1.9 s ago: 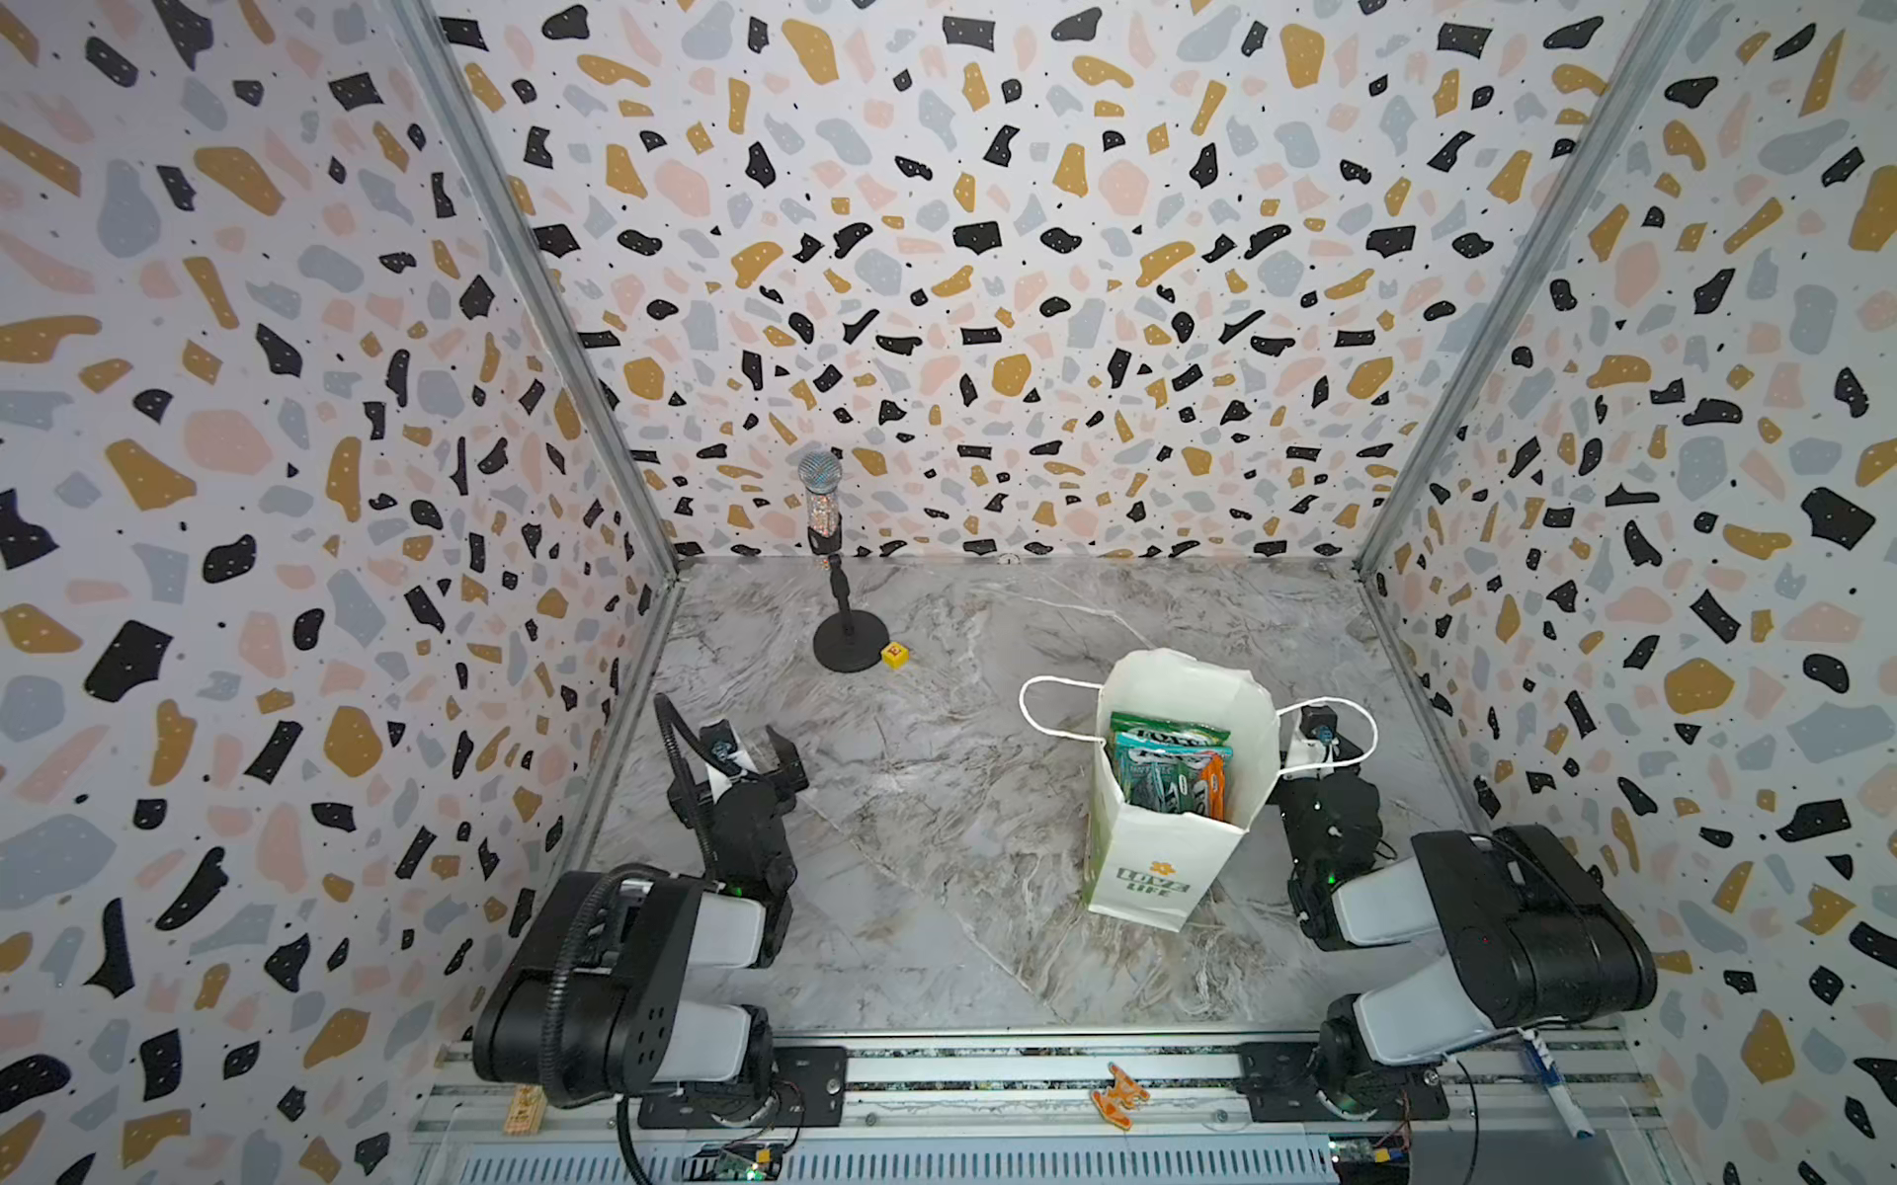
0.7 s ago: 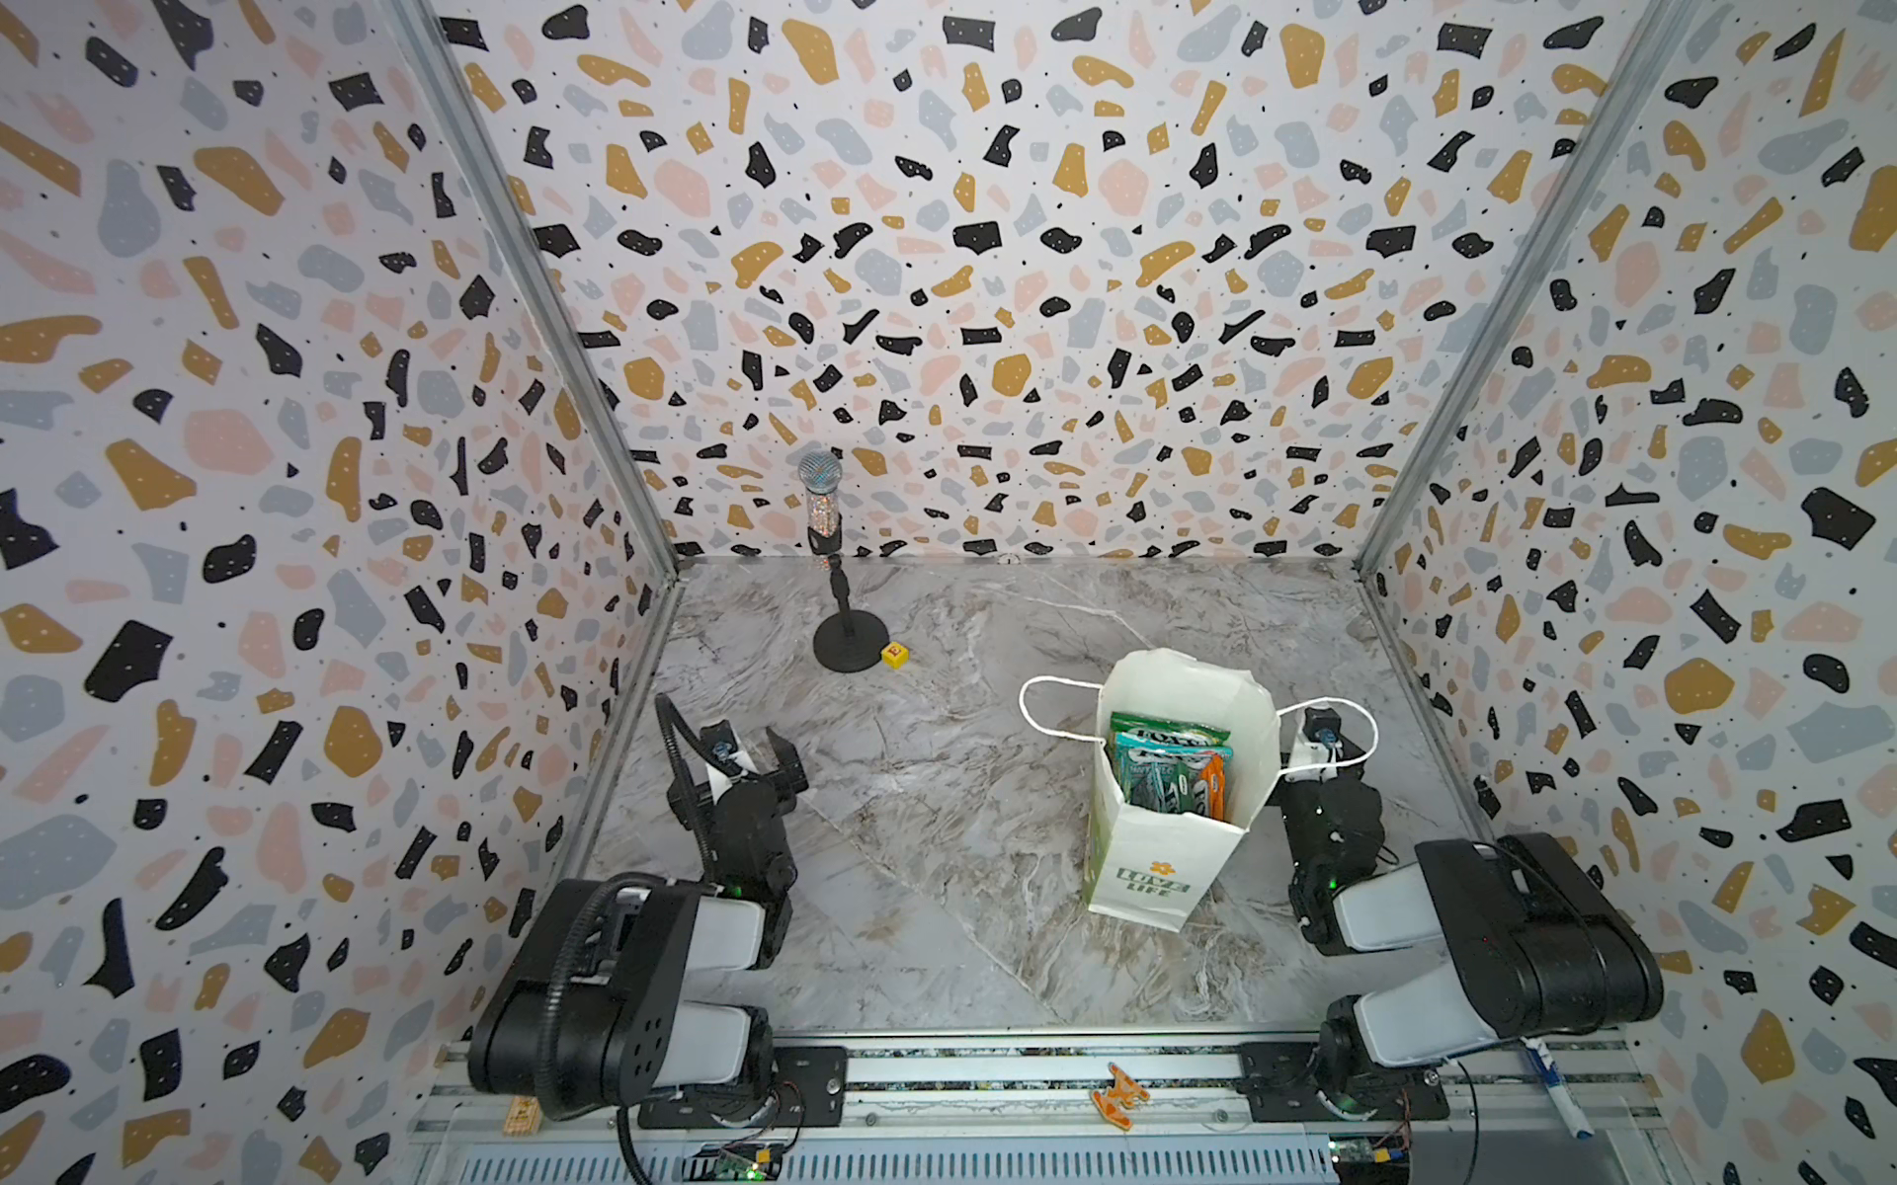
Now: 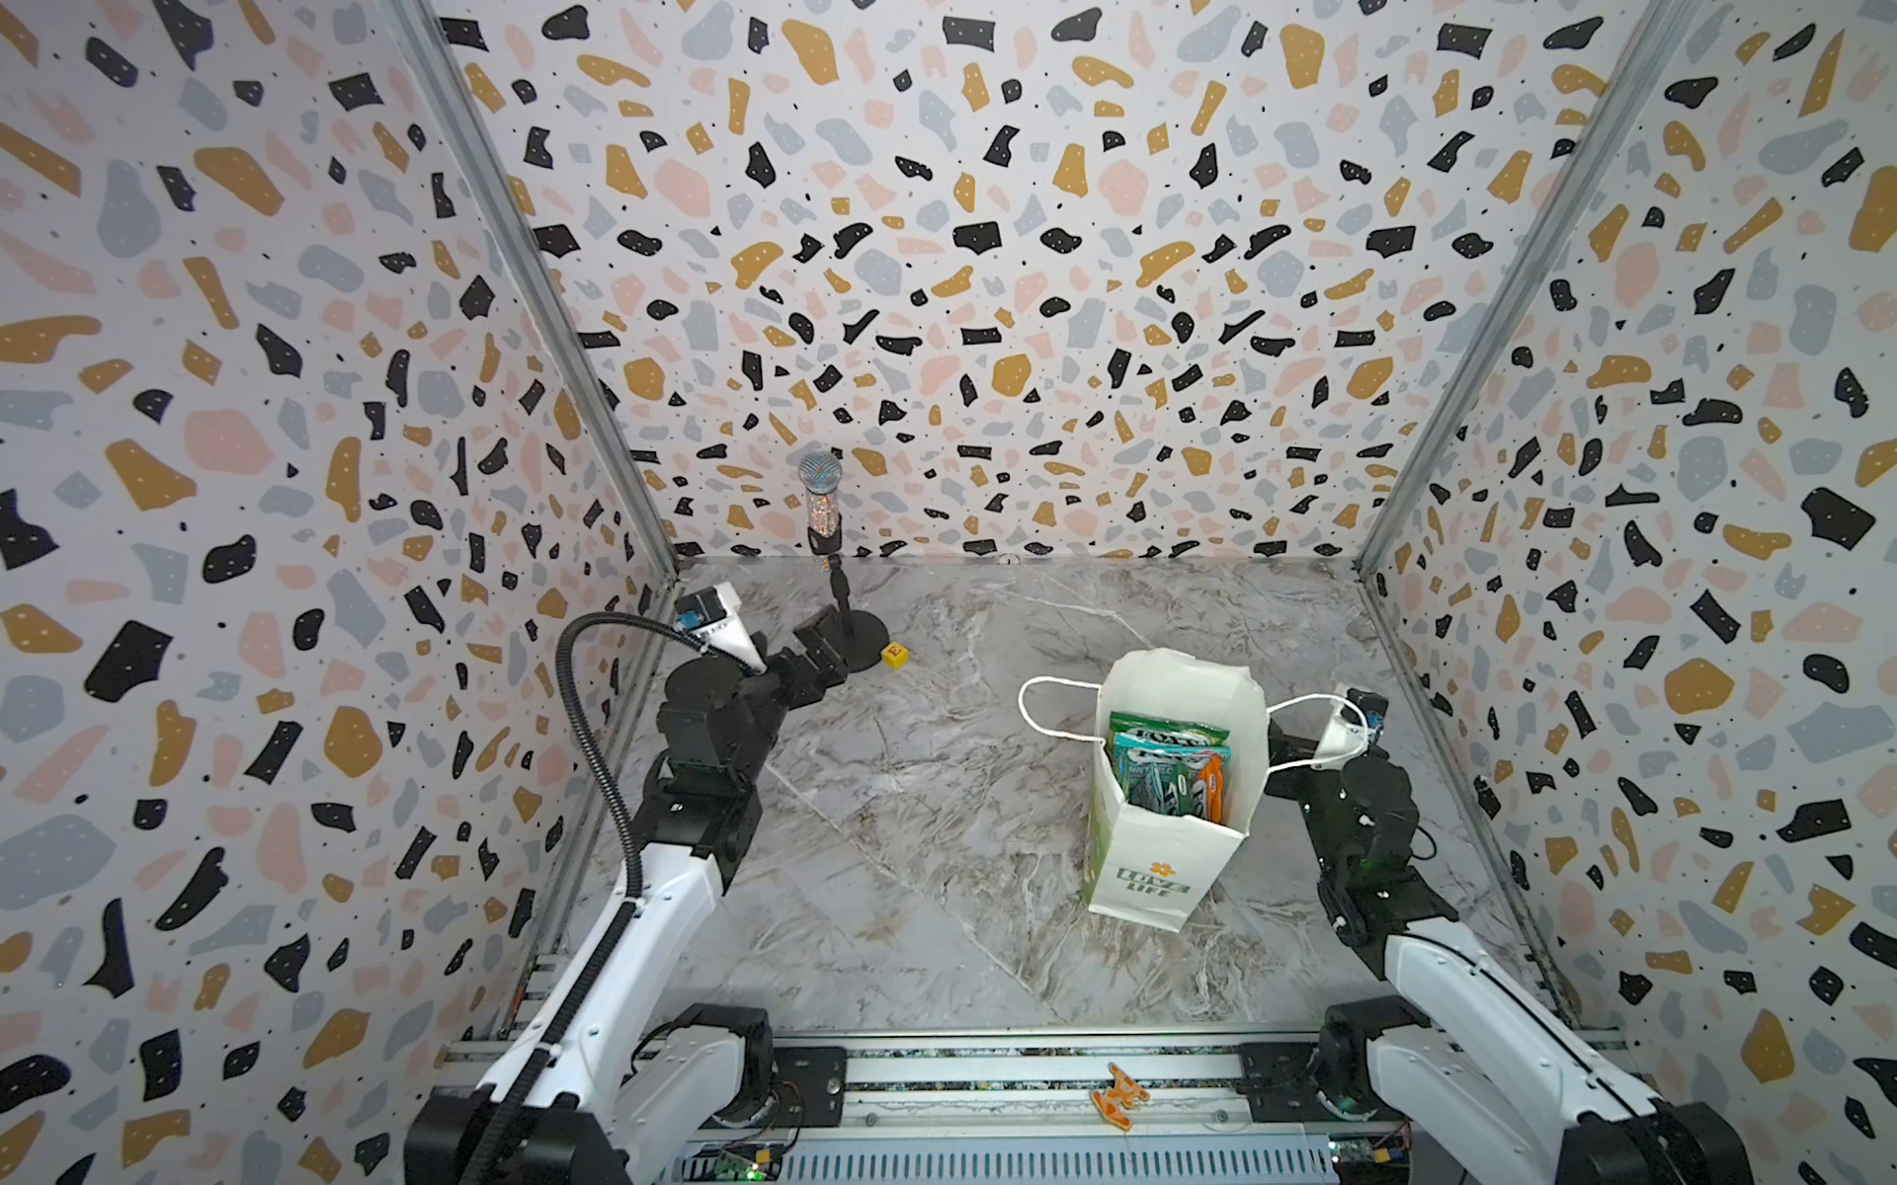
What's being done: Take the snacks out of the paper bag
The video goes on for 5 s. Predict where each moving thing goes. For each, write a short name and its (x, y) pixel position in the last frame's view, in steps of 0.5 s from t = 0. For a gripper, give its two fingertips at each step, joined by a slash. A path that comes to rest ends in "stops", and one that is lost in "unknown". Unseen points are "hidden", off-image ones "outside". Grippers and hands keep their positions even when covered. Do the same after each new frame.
white paper bag: (1171, 791) (1168, 791) (1168, 791) (1168, 791) (1166, 793) (1147, 782) (1092, 757) (1007, 729) (957, 710) (954, 709) (972, 720)
teal candy packet: (1162, 770) (1159, 770) (1159, 770) (1159, 770) (1159, 770) (1136, 763) (1080, 742) (1007, 713) (965, 696) (963, 697) (984, 714)
green and yellow candy packet: (1168, 741) (1168, 741) (1168, 741) (1168, 741) (1166, 741) (1140, 734) (1083, 713) (1013, 689) (978, 677) (978, 681) (996, 699)
dark green candy packet: (1174, 788) (1171, 788) (1171, 788) (1171, 788) (1171, 788) (1149, 779) (1092, 755) (1013, 728) (964, 712) (962, 712) (975, 732)
orange snack packet: (1209, 788) (1206, 788) (1206, 788) (1206, 788) (1206, 788) (1183, 776) (1123, 750) (1037, 734) (985, 726) (985, 723) (999, 741)
robot's left gripper: (770, 634)/(838, 612) (960, 644)/(1006, 639) (1023, 665)/(1052, 655) (1046, 676)/(1068, 666) (1064, 681)/(1065, 681) (1052, 647)/(1054, 647) (1029, 619)/(1031, 619) (990, 590)/(992, 591) (985, 592)/(986, 593) (977, 619)/(979, 620) (1013, 656)/(1015, 657)
robot's right gripper: (1258, 710)/(1330, 724) (1239, 736)/(1304, 747) (1237, 739)/(1302, 749) (1236, 741)/(1301, 752) (1234, 744)/(1299, 755) (1216, 765)/(1275, 773) (1133, 799)/(1176, 797) (1023, 800)/(1063, 790) (946, 777)/(985, 765) (1018, 796)/(1068, 791) (1156, 758)/(1216, 780)

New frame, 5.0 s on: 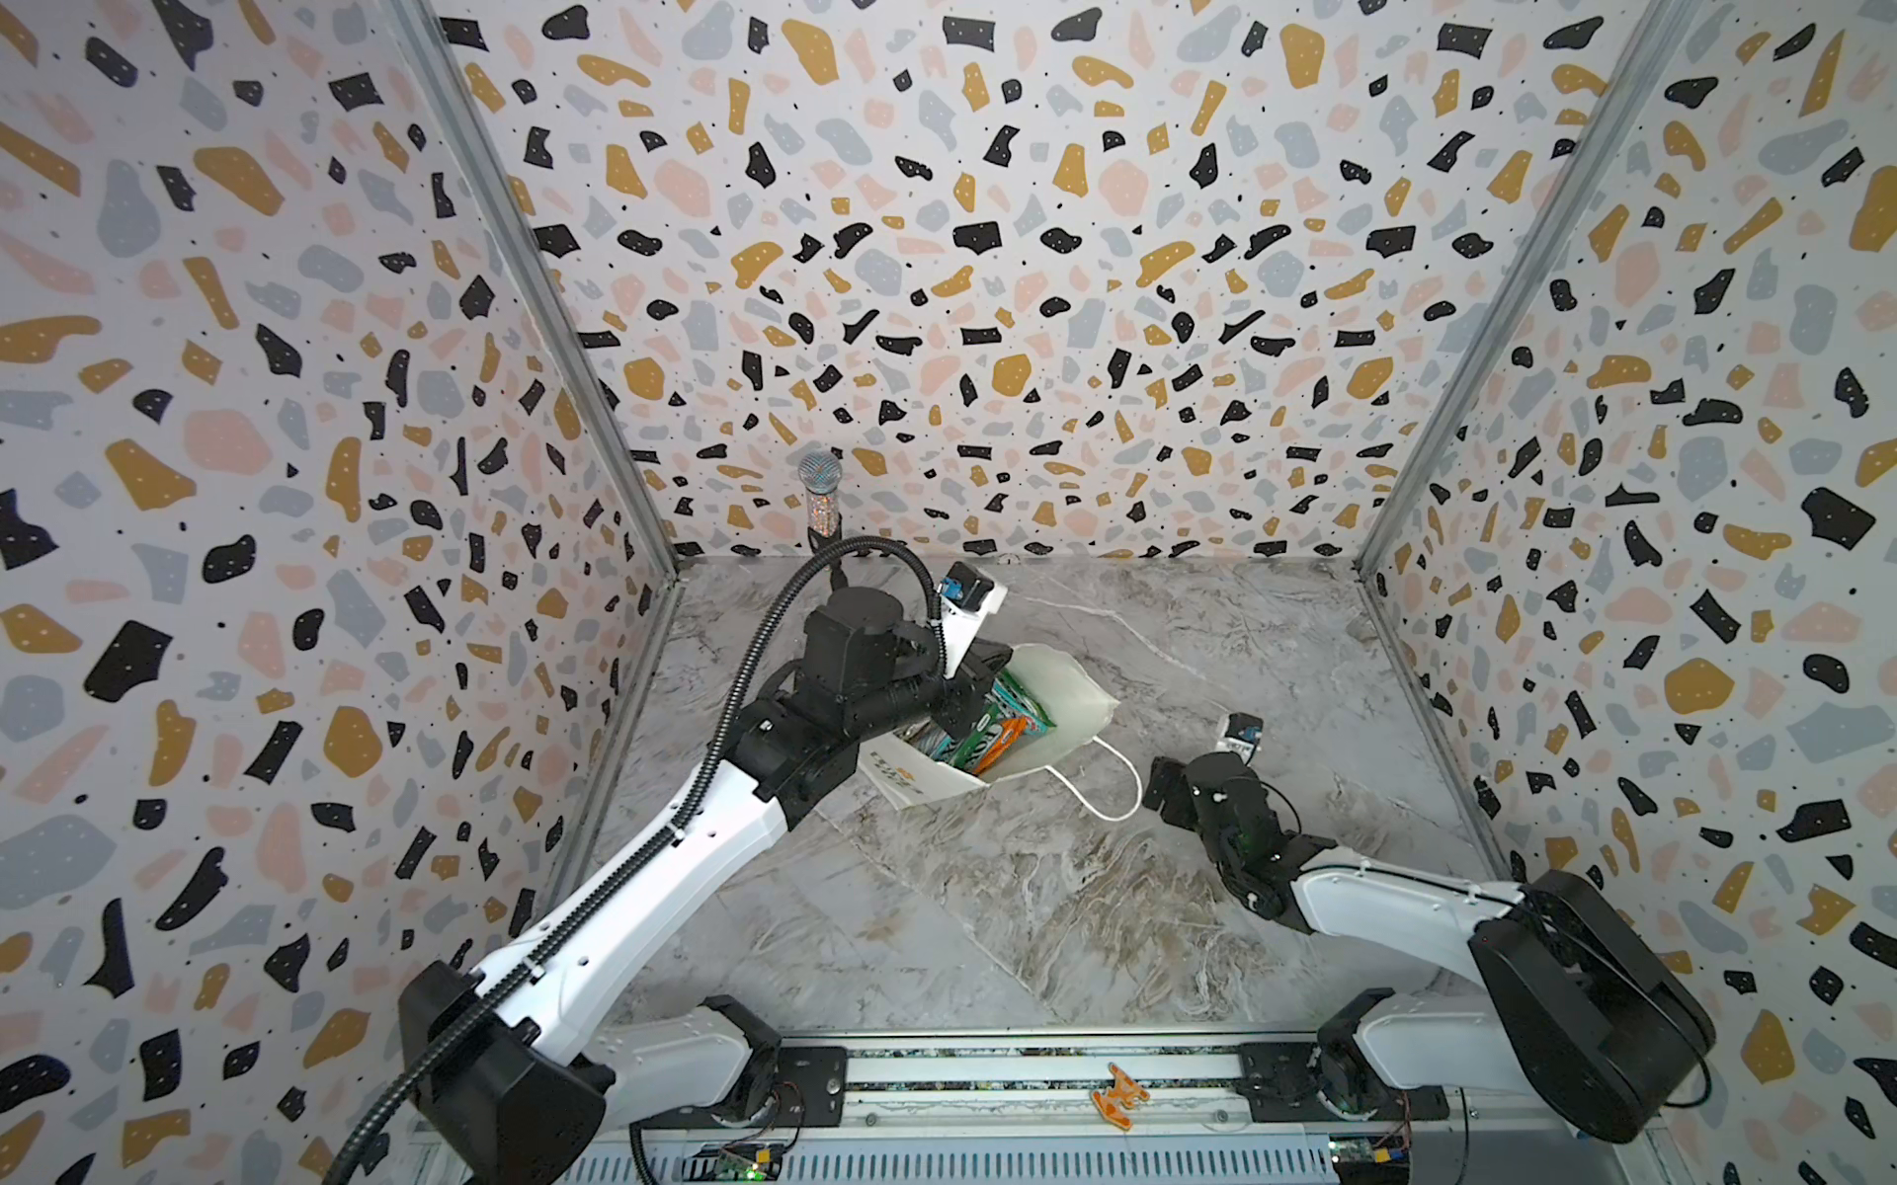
white paper bag: (972, 720) (993, 749) (996, 757) (996, 763) (996, 767) stops
teal candy packet: (984, 714) (997, 735) (999, 738) (999, 740) (1001, 743) (1002, 745) (1002, 747) (1002, 747) (1007, 747) (1021, 747) (1054, 750)
green and yellow candy packet: (996, 699) (1006, 723) (1008, 726) (1008, 728) (1008, 734) hidden hidden hidden hidden hidden (1002, 744)
dark green candy packet: (975, 732) (983, 760) (982, 767) (986, 772) (989, 778) stops
orange snack packet: (999, 741) (1007, 769) (1008, 776) (1010, 786) (1008, 795) stops
robot's left gripper: (1013, 656)/(1015, 657) (1035, 690)/(1036, 692) (1029, 685)/(1031, 686) (1032, 686)/(1034, 687) (1038, 691)/(1039, 692) (1040, 695)/(1042, 696) (1043, 702)/(1045, 702) (1042, 701)/(1043, 702) (1021, 680)/(1023, 681) stops
robot's right gripper: (1156, 758)/(1216, 780) (1164, 735)/(1224, 736) (1079, 785)/(1121, 744) (1028, 821)/(1065, 776) (1024, 808)/(1057, 773) (1037, 778)/(1059, 760) (1036, 758)/(1056, 743) (1032, 747)/(1033, 746) (1039, 762)/(1040, 761) (1057, 775)/(1058, 774) (1085, 782)/(1086, 781)

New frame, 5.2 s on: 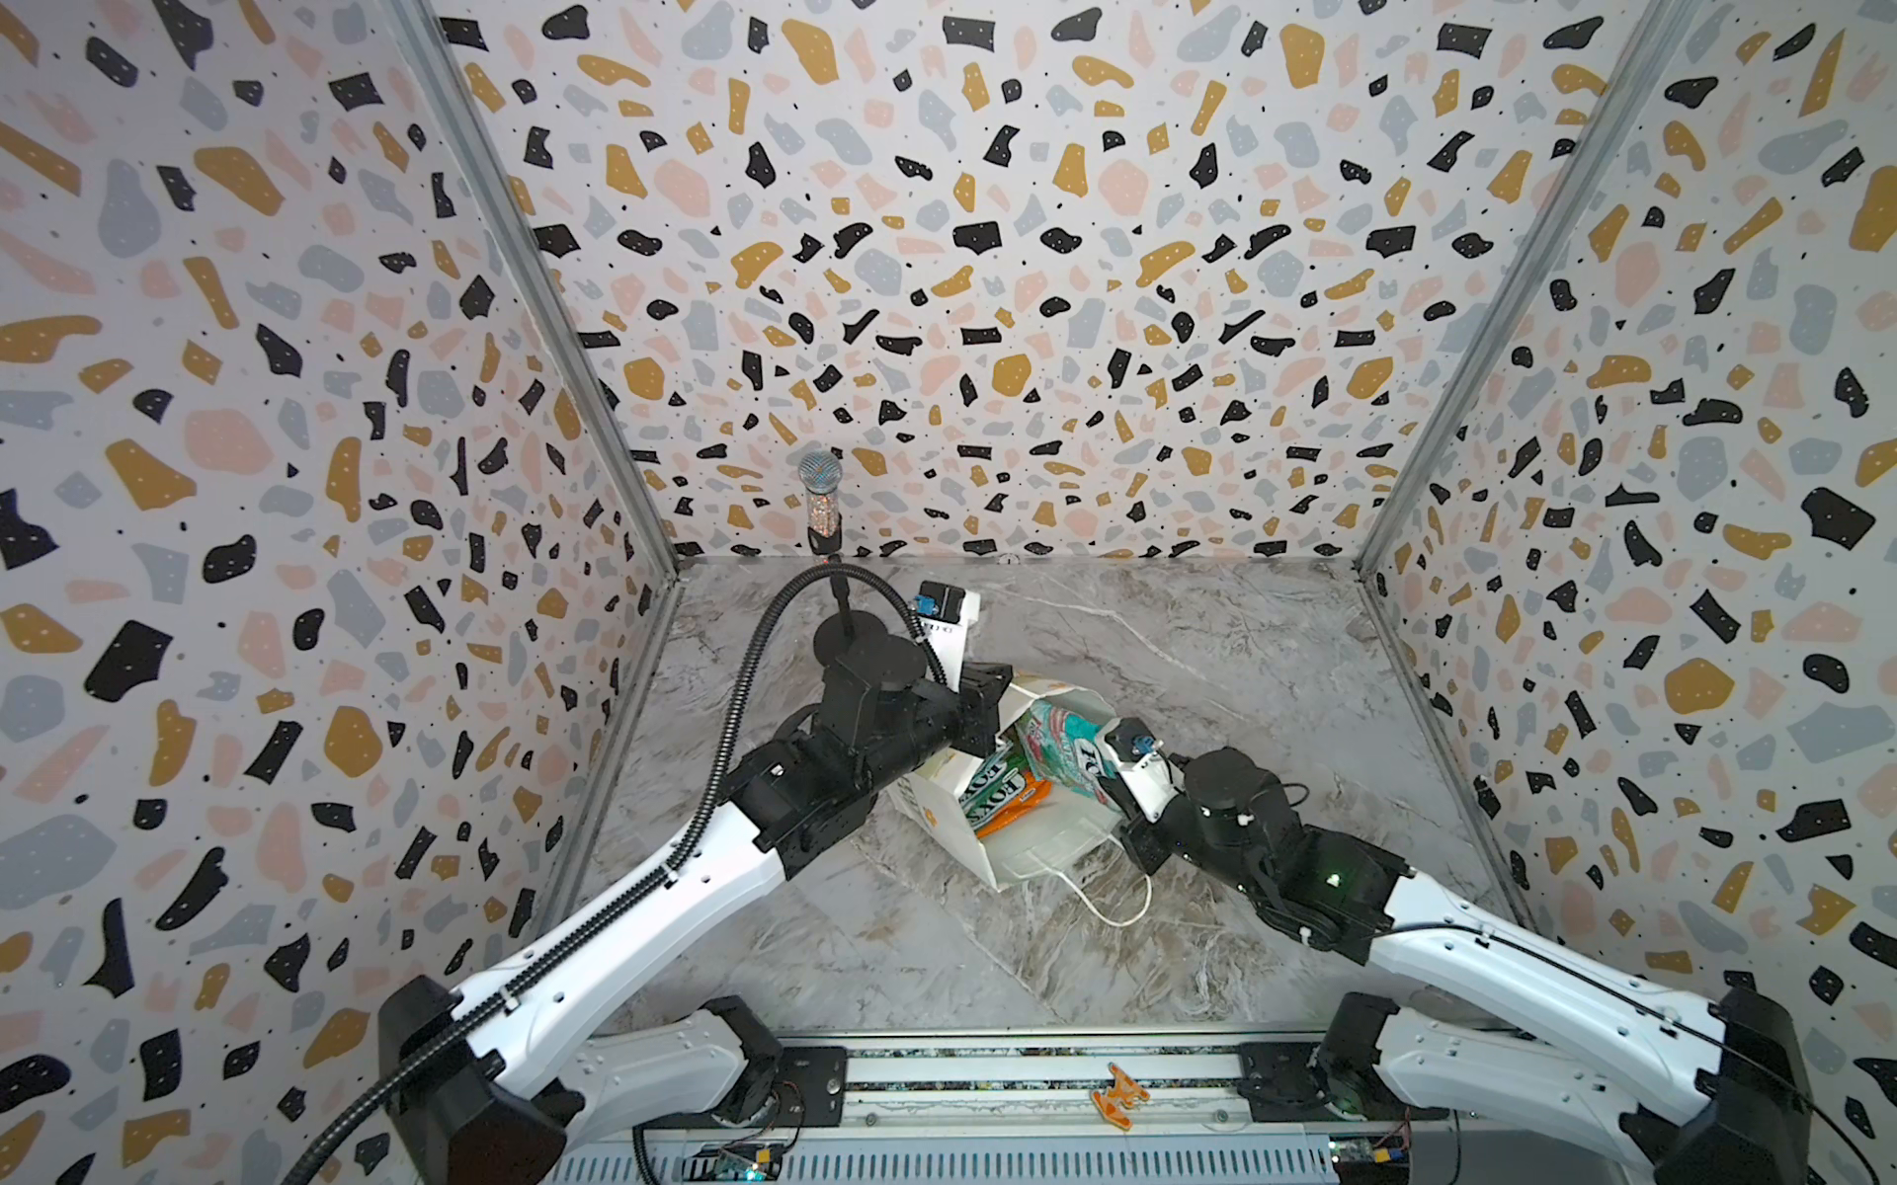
teal candy packet: (1067, 752) (1096, 780) (1162, 694) (1194, 639) (1154, 654) stops
robot's right gripper: (1099, 782)/(1100, 781) (1146, 754)/(1148, 753) (1223, 660)/(1224, 660) (1239, 639)/(1240, 639) (1176, 658)/(1176, 658) (1170, 655)/(1171, 655) (1172, 667)/(1177, 669) (1179, 665)/(1203, 674) (1200, 662)/(1228, 664) (1151, 734)/(1173, 716) (1070, 806)/(1088, 777)

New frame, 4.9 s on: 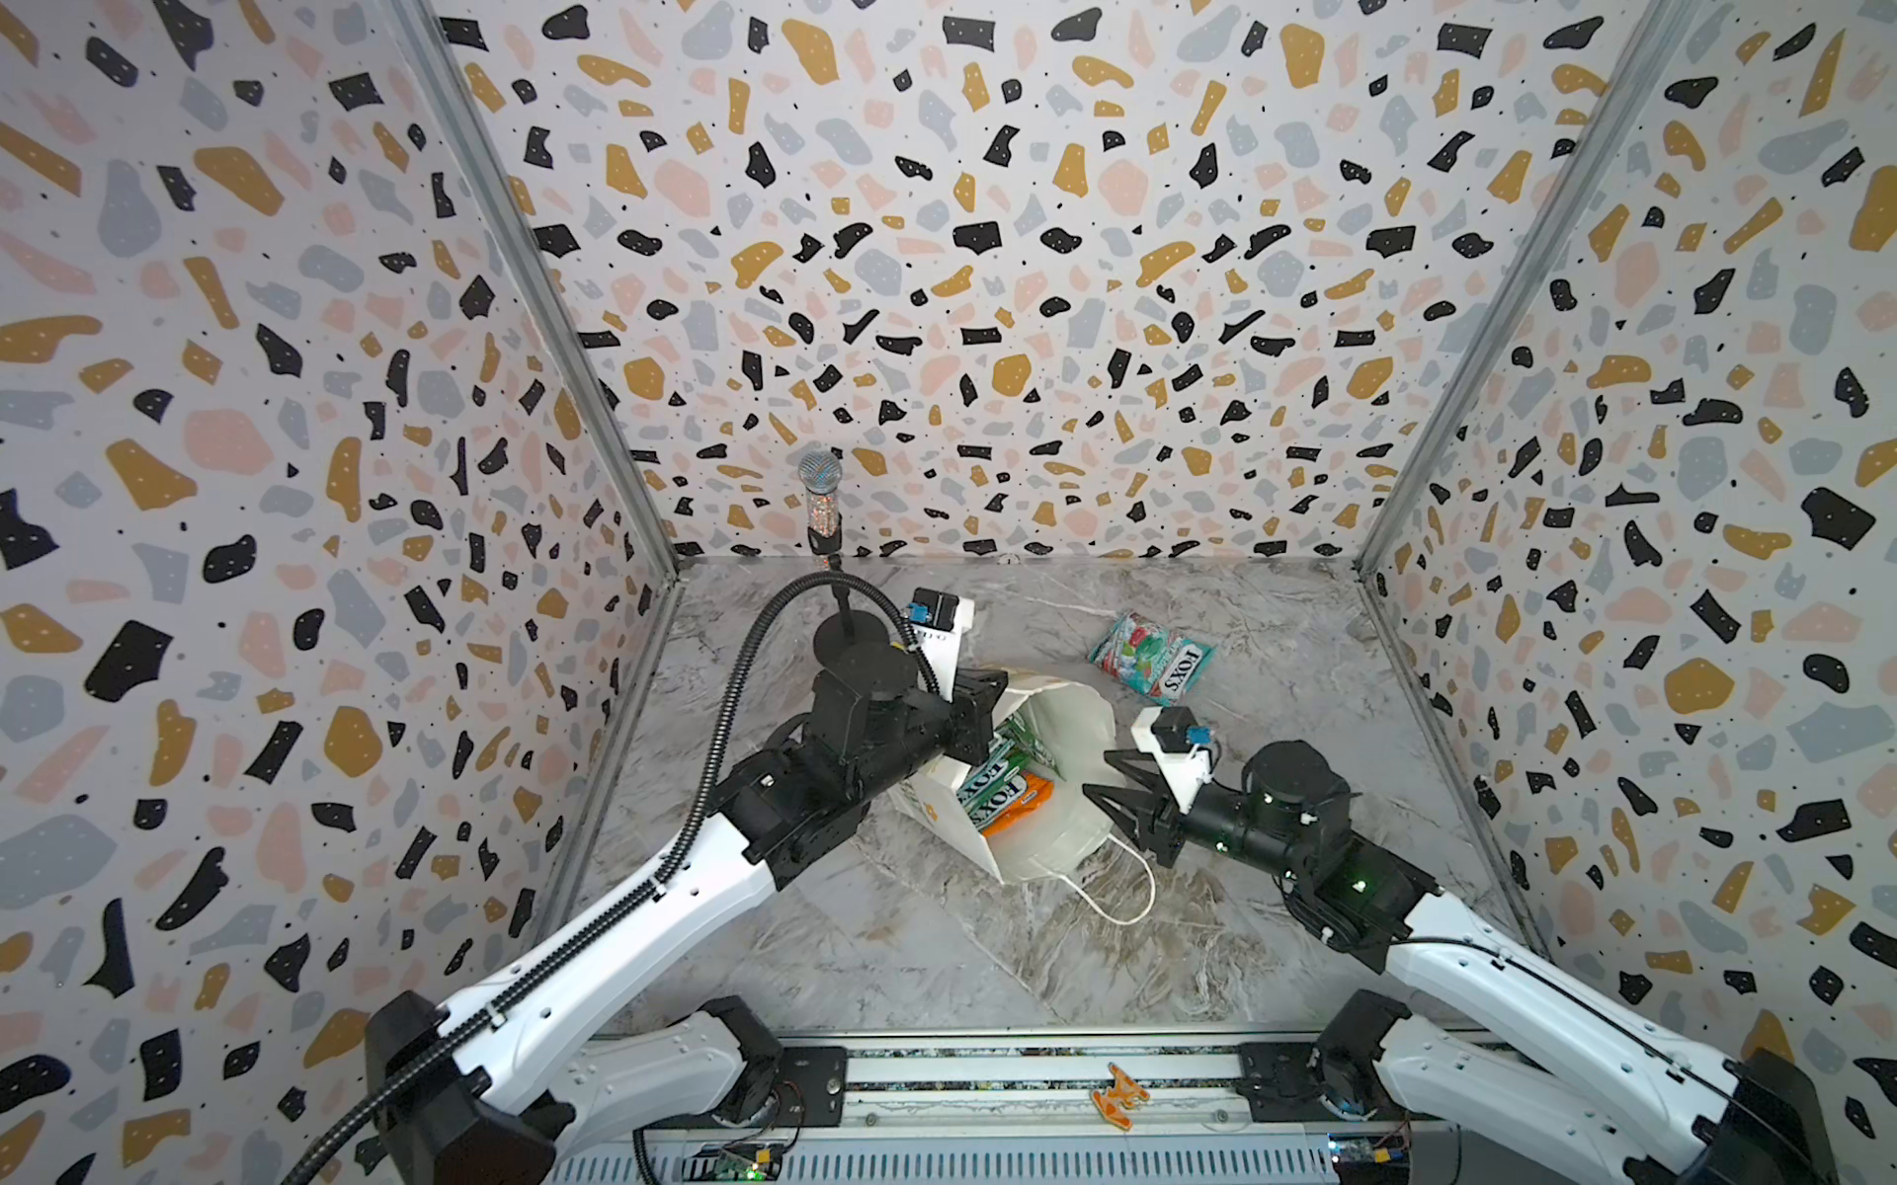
green and yellow candy packet: (1005, 747) (1005, 747) (1005, 747) (1004, 746) (999, 743) (1000, 740) (1011, 738) (1045, 731) (1110, 697) (1221, 654) (1245, 663)
robot's right gripper: (1086, 792)/(1104, 763) (1038, 805)/(1056, 780) (1029, 776)/(1046, 757) (1026, 762)/(1041, 746) (1029, 747)/(1046, 730) (1037, 740)/(1037, 739) (1056, 749)/(1056, 749) (1099, 736)/(1099, 735) (1181, 664)/(1182, 664) (1279, 632)/(1279, 632) (1274, 656)/(1275, 656)

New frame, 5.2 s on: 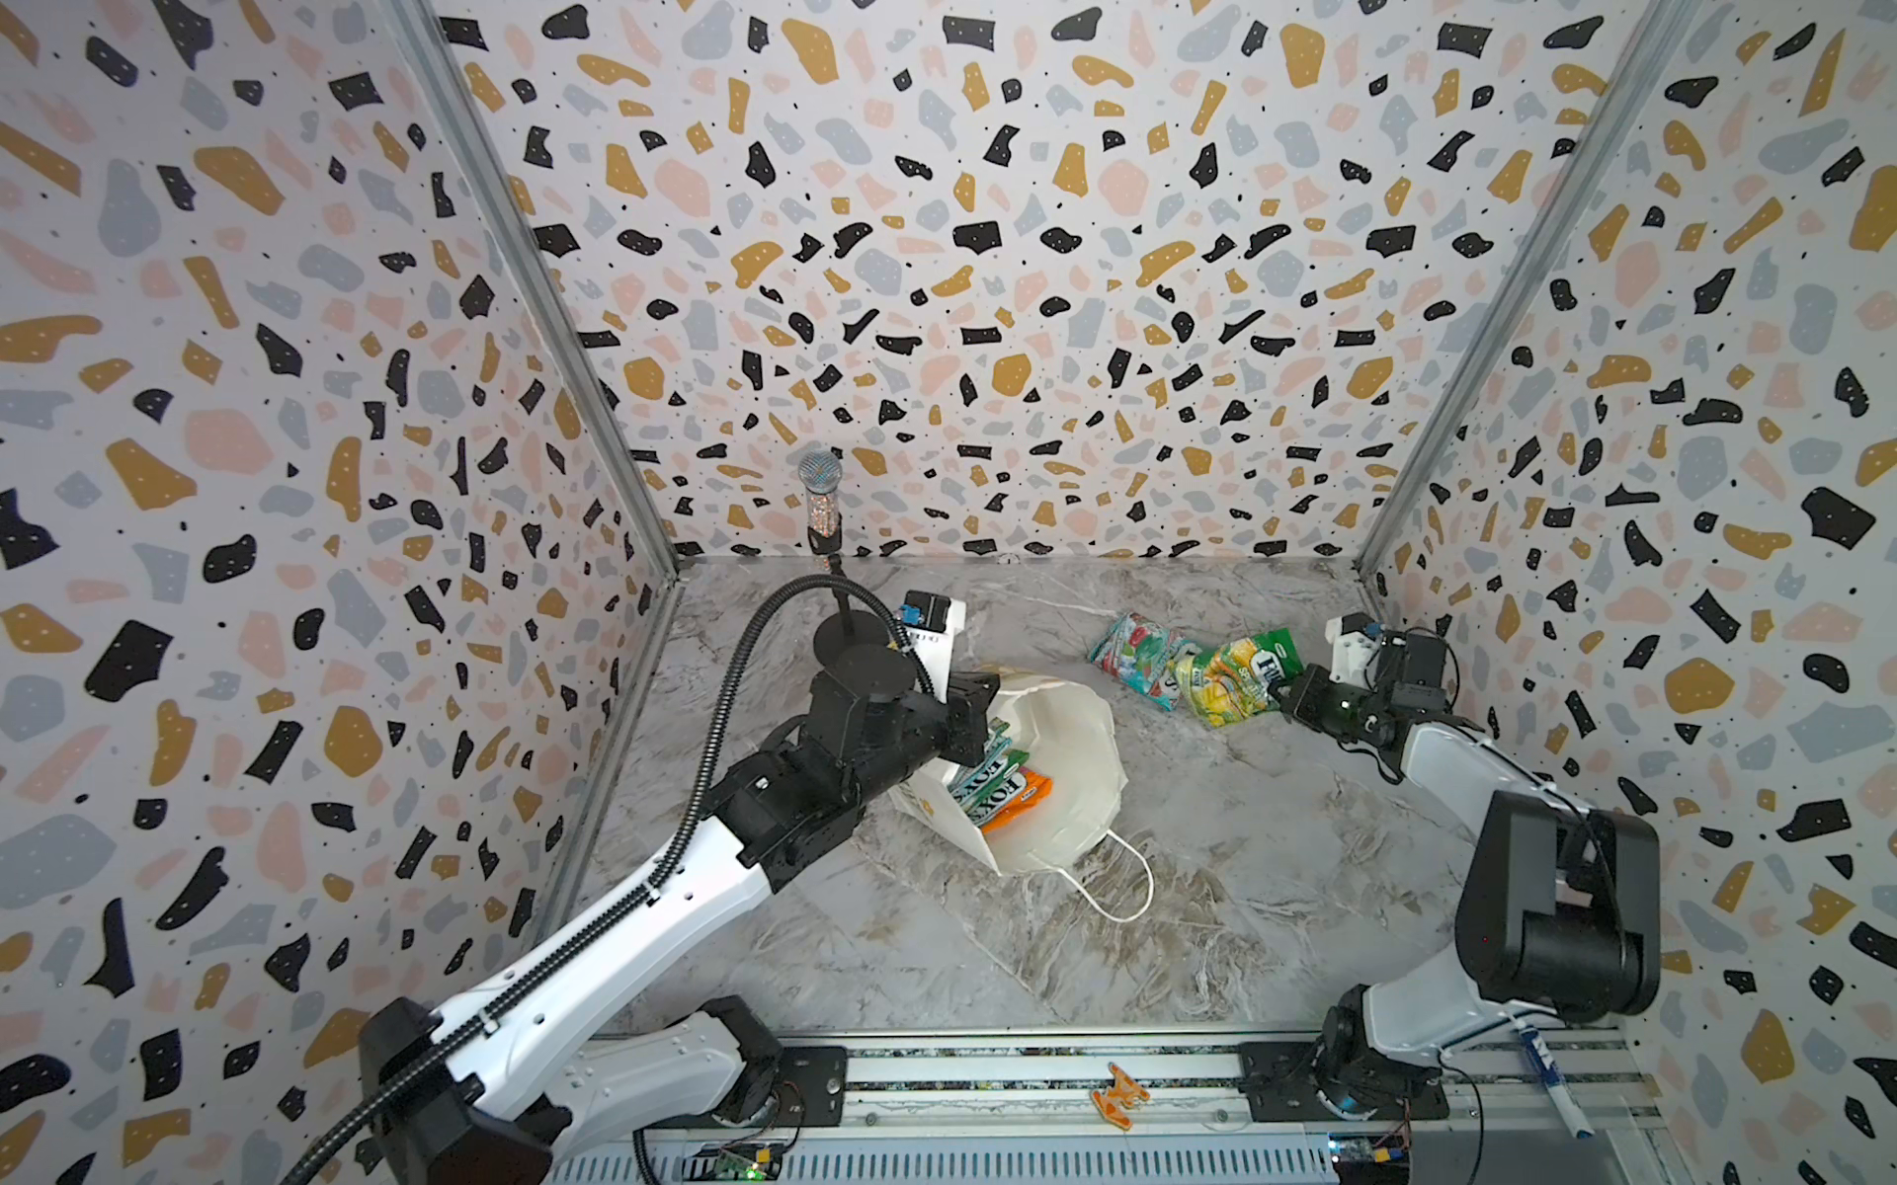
green and yellow candy packet: (1242, 675) (1269, 693) stops
robot's right gripper: (1272, 682)/(1272, 682) (1283, 701)/(1283, 701) (1282, 709)/(1282, 710) (1270, 700)/(1297, 715) (1244, 696)/(1274, 702) (1098, 777)/(1119, 761) (1023, 839)/(1046, 823) (994, 800)/(1014, 795) (974, 774)/(993, 776) (959, 755)/(979, 760) (956, 746)/(977, 753)

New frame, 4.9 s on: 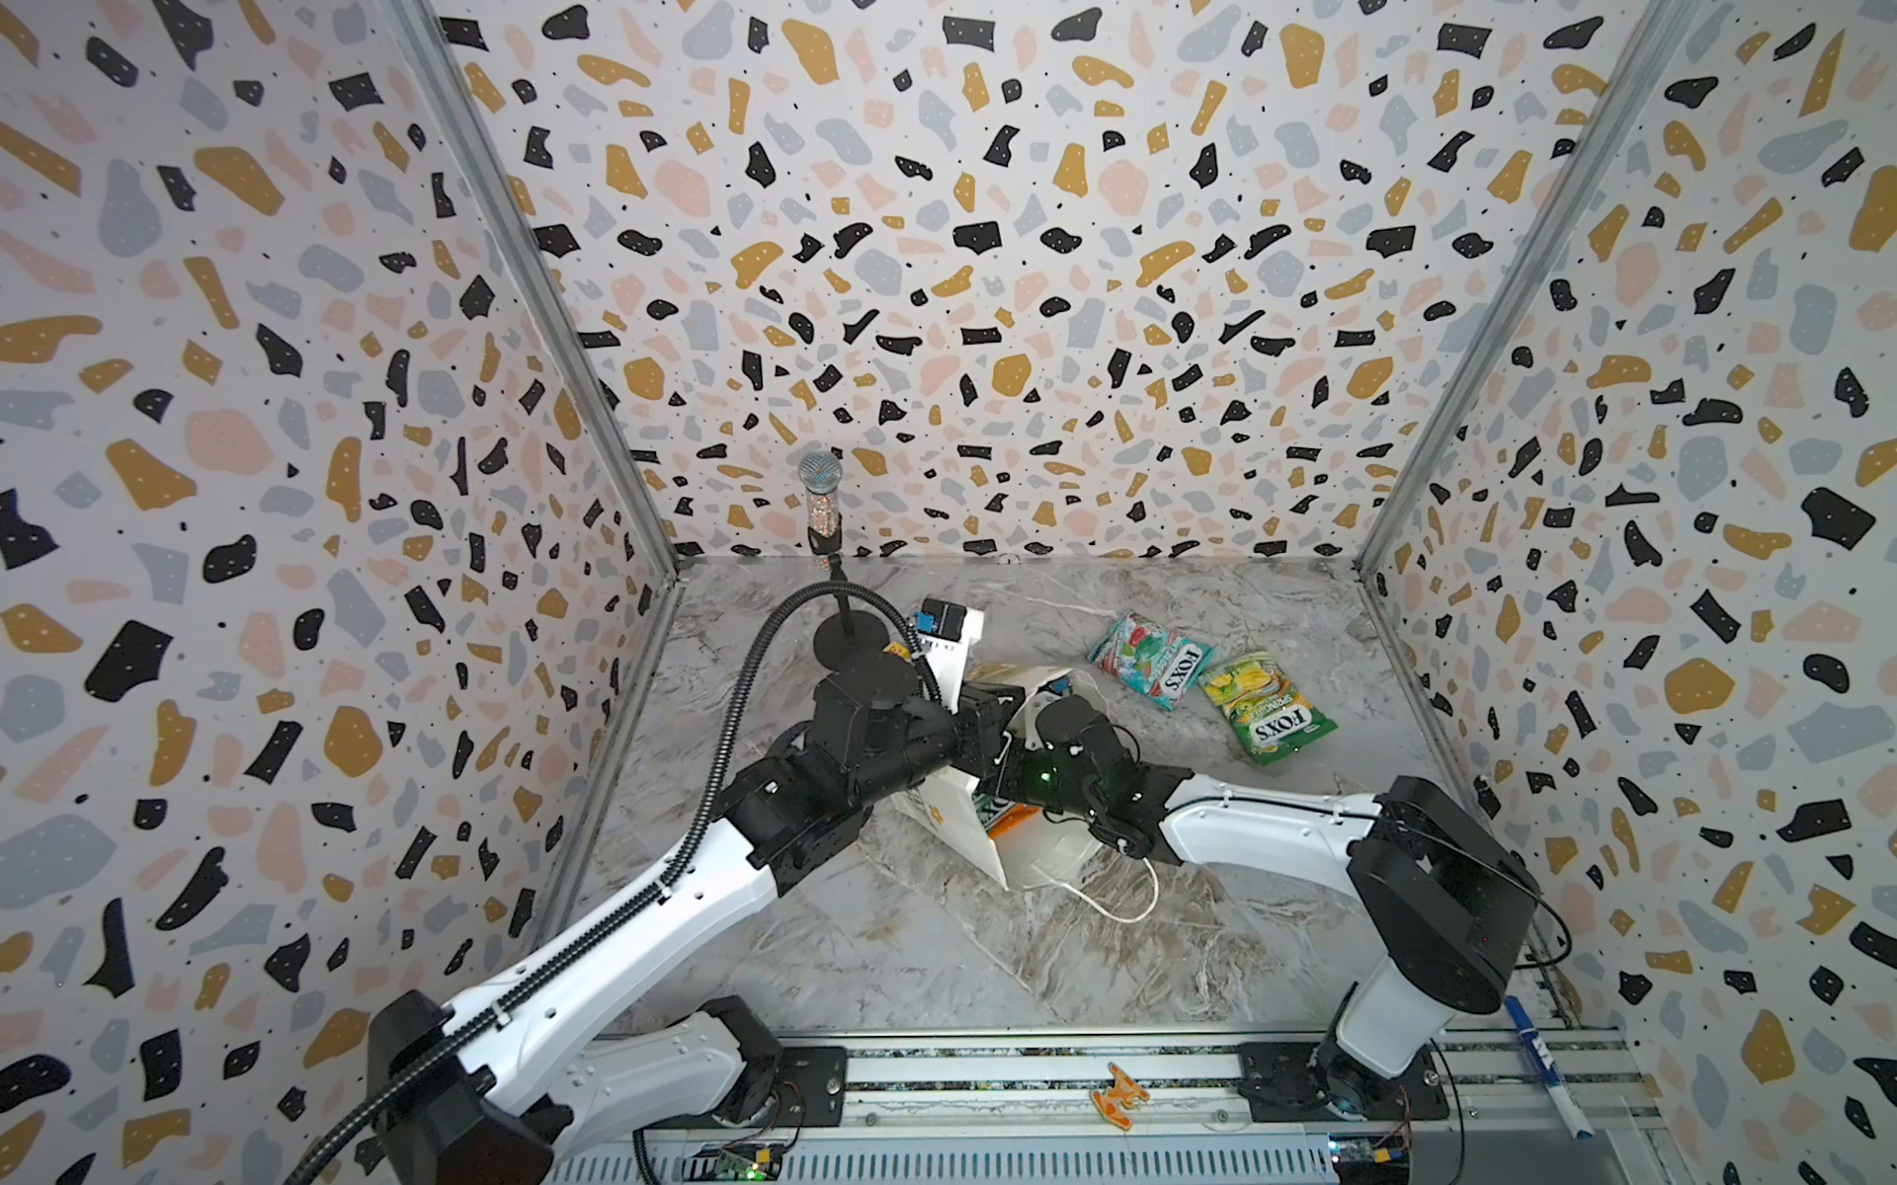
yellow candy packet: (981, 758) (983, 758) (996, 760) (1021, 768) (1079, 770) (1120, 761) (1186, 738) (1230, 724) (1172, 730) (1141, 723) (1146, 726)
robot's left gripper: (1025, 697)/(1027, 697) (1013, 695)/(1015, 696) (996, 689)/(998, 690) stops
robot's right gripper: (958, 751)/(981, 758) (962, 750)/(962, 750) (986, 760)/(987, 760) (1030, 772)/(1030, 771) (1090, 774)/(1090, 773) (1131, 768)/(1132, 767) (1188, 743)/(1189, 742) (1234, 726)/(1235, 726) (1165, 745)/(1166, 745) (1107, 728)/(1107, 728) (1135, 728)/(1136, 728)

